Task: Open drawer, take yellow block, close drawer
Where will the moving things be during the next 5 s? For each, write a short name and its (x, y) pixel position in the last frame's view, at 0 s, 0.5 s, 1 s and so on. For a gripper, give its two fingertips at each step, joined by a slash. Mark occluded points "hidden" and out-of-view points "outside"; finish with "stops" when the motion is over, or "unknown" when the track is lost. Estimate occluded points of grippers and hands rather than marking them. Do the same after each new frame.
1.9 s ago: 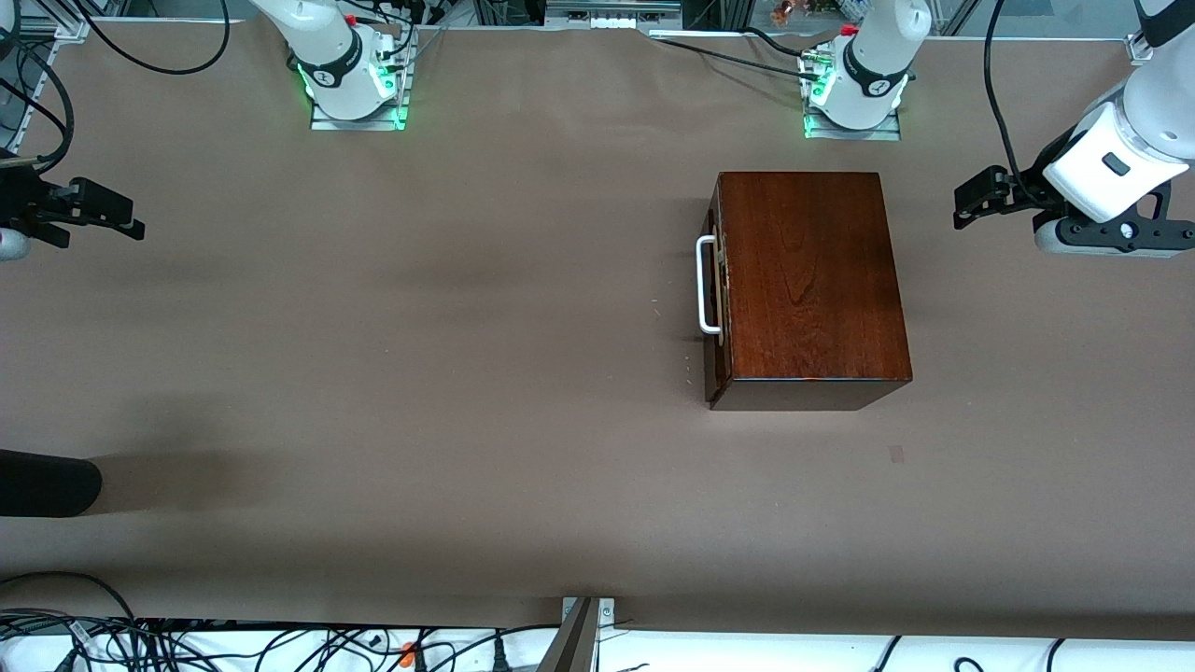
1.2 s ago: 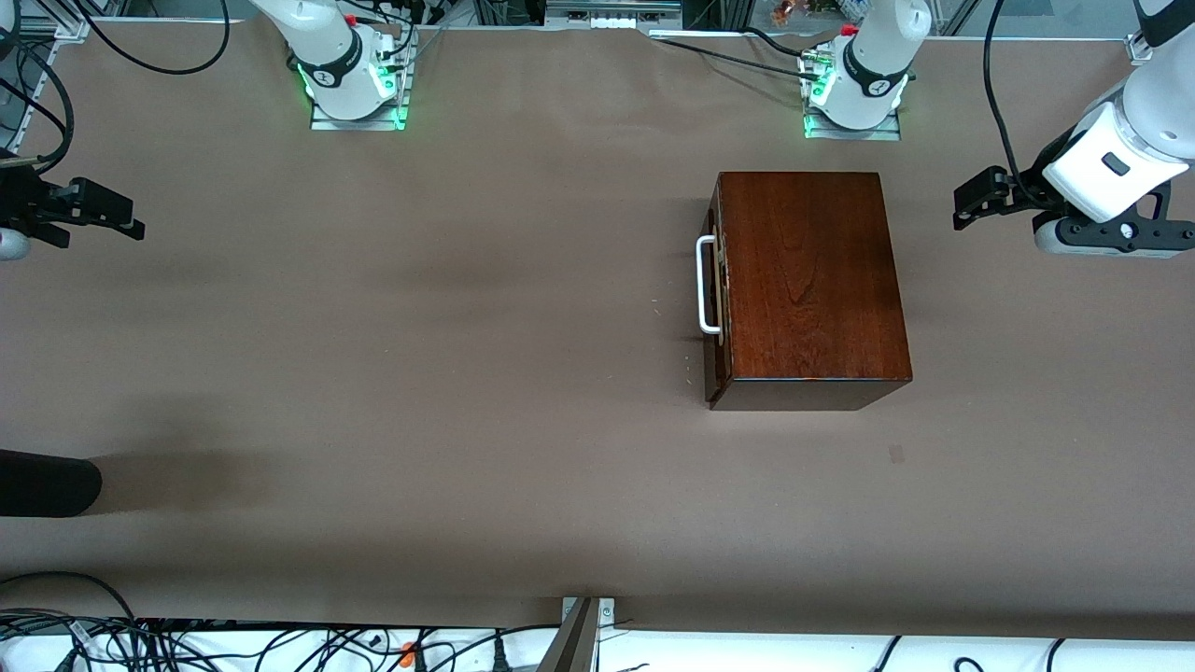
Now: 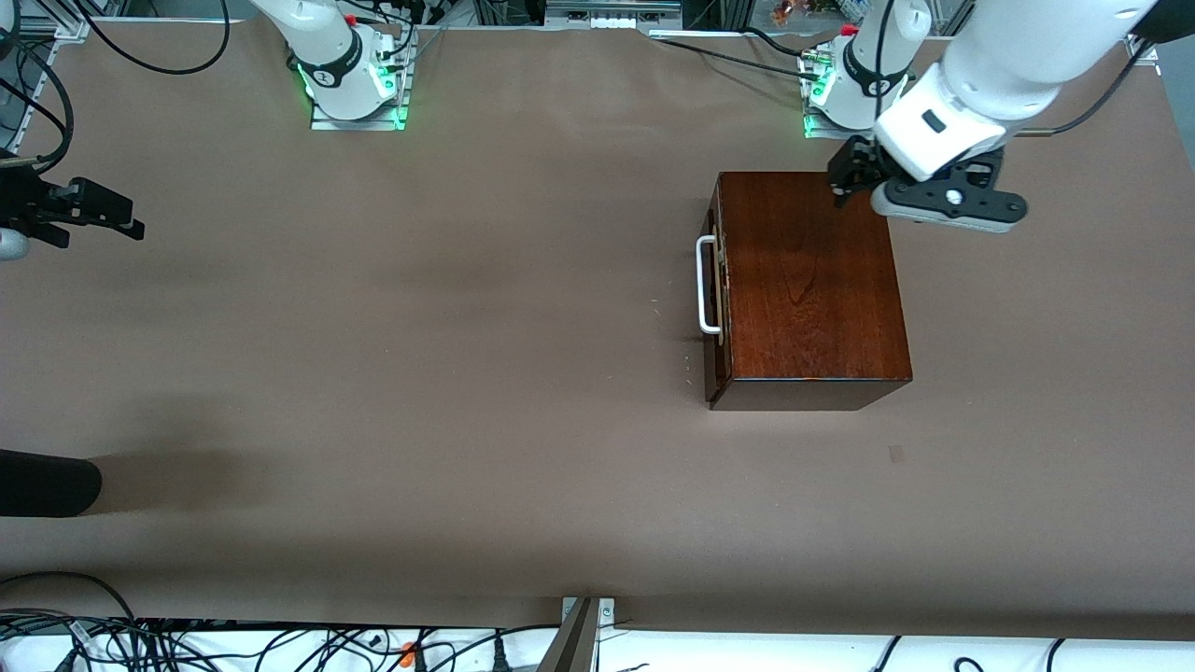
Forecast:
wooden drawer with white handle: (797, 286) (797, 286) (797, 286) (797, 286) (797, 286) (797, 286) (797, 286) (776, 286) (757, 286) (741, 286) (726, 286)
yellow block: hidden hidden hidden hidden hidden hidden hidden (719, 258) (710, 258) (696, 258) (681, 258)
robot's left gripper: (840, 201)/(915, 213) (712, 192)/(782, 195) (638, 212)/(699, 210) (640, 256)/(696, 256) (649, 271)/(701, 271) (654, 284)/(705, 282) (653, 289)/(704, 285) (631, 288)/(681, 286) (612, 290)/(663, 287) (592, 289)/(643, 286) (573, 285)/(623, 284)

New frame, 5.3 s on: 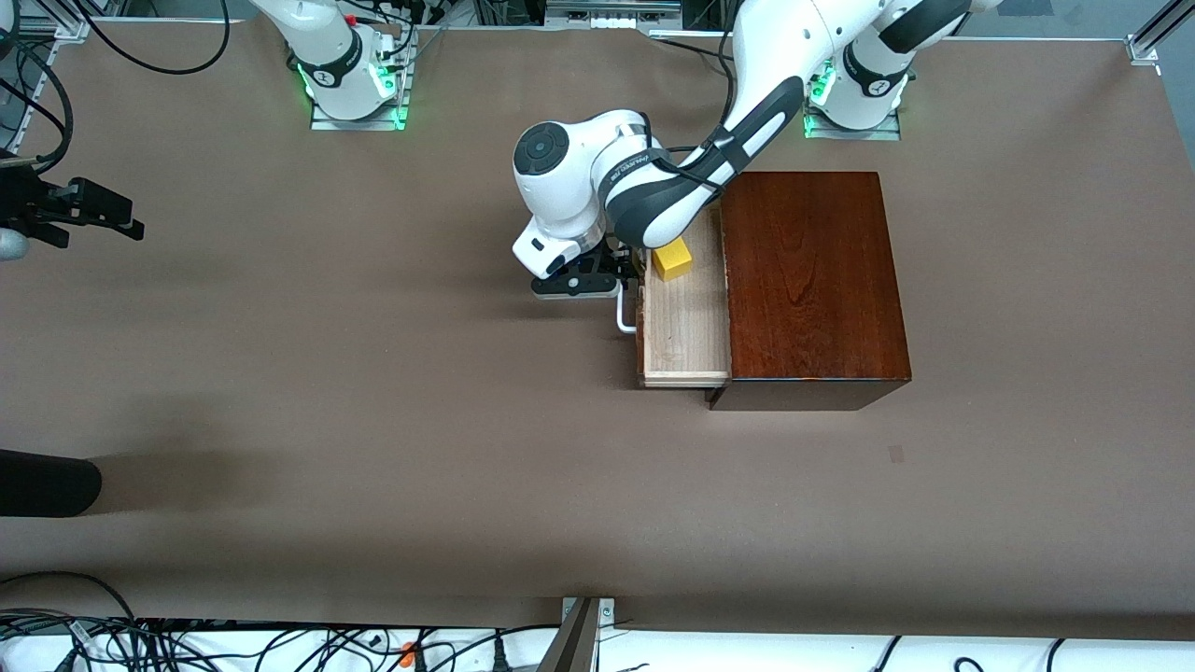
wooden drawer with white handle: (717, 286) (695, 286) stops
yellow block: (672, 258) (650, 259) stops
robot's left gripper: (572, 286)/(623, 284) (550, 283)/(600, 283) (539, 287)/(595, 285) (621, 301)/(686, 289) (754, 333)/(822, 319) (866, 304)/(937, 298) (968, 252)/(1042, 252) (970, 225)/(1044, 228) stops
robot's right gripper: (68, 240)/(137, 233) (68, 240)/(137, 233) (68, 240)/(137, 233) (73, 243)/(142, 236) (164, 255)/(229, 251) (295, 251)/(354, 271) (442, 219)/(488, 260) (597, 224)/(623, 273) (649, 218)/(671, 263) (639, 232)/(661, 275) (635, 240)/(656, 281)

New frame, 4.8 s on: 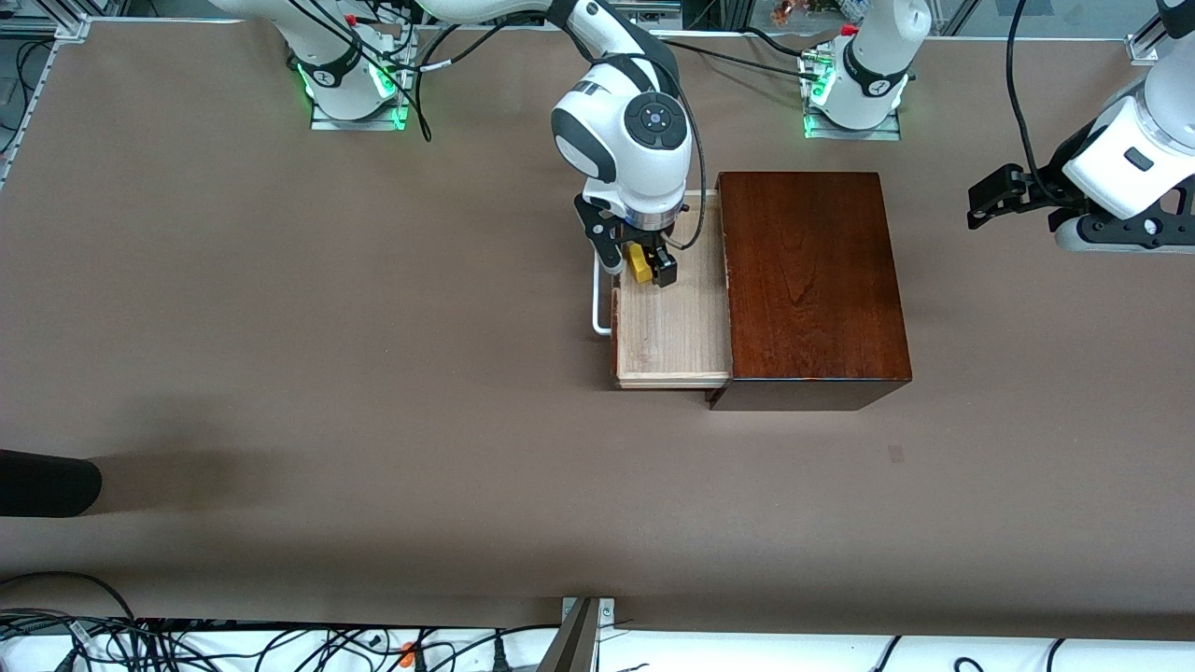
yellow block: (646, 259) (646, 259) (644, 252) (559, 258) (395, 314) (286, 334) (292, 350) (312, 358) (316, 360) stops
robot's left gripper: (972, 220)/(1048, 223) (973, 220)/(1049, 223) (974, 221)/(1050, 223) (971, 223)/(1048, 226) (907, 221)/(983, 233) (801, 194)/(859, 240) (668, 177)/(690, 238) (607, 199)/(603, 254) (587, 216)/(577, 265) (600, 242)/(592, 290) (605, 246)/(598, 295)
robot's right gripper: (635, 237)/(657, 281) (642, 251)/(655, 276) (642, 236)/(656, 264) (550, 242)/(574, 268) (378, 304)/(409, 323) (260, 333)/(293, 335) (272, 351)/(302, 350) (300, 365)/(329, 364) (277, 371)/(328, 370) (228, 362)/(284, 360) (146, 327)/(210, 326)

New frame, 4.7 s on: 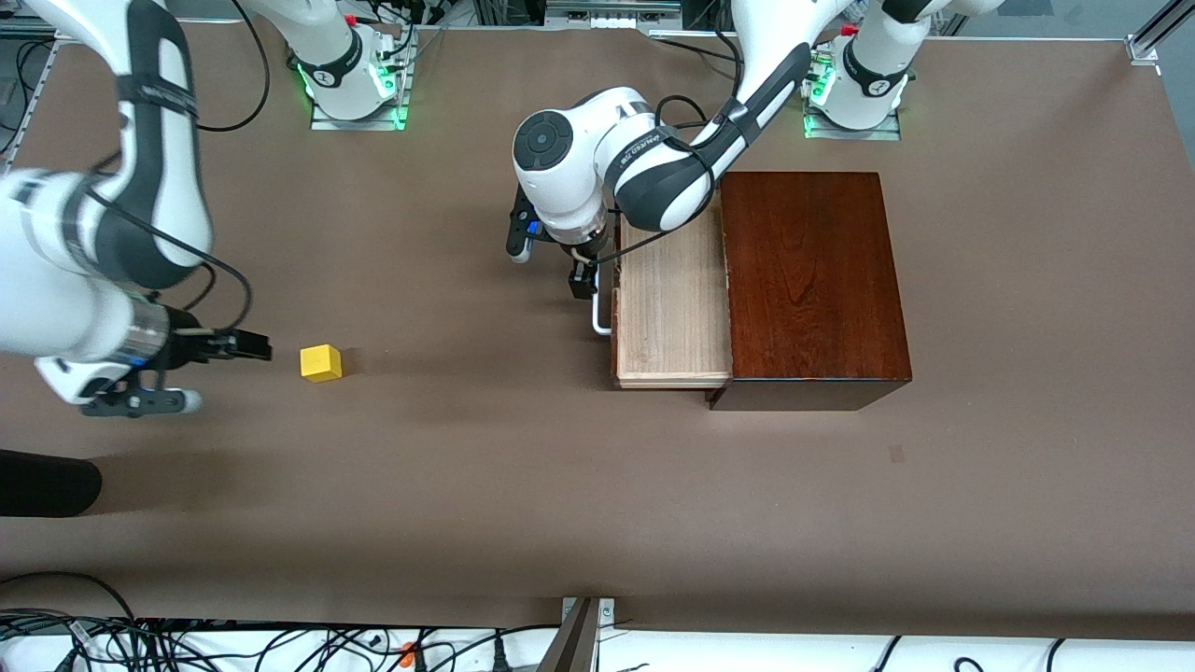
wooden drawer with white handle: (691, 286) (693, 286) (696, 286) (719, 286) (745, 286) (770, 286) (795, 286) stops
robot's left gripper: (600, 242)/(592, 291) (609, 245)/(602, 294) (615, 241)/(611, 291) (638, 246)/(638, 296) (659, 251)/(662, 302) (698, 257)/(706, 309) (709, 258)/(718, 310) (665, 238)/(687, 283) (615, 227)/(669, 244) (699, 230)/(770, 219) (822, 204)/(902, 199)
robot's right gripper: (207, 355)/(265, 353) (123, 312)/(190, 311) (88, 276)/(159, 270) (92, 262)/(162, 257) (68, 220)/(138, 217) (51, 241)/(123, 239) (34, 271)/(108, 270) (44, 256)/(115, 256) (48, 231)/(118, 231) (37, 228)/(110, 229) (38, 228)/(111, 228)

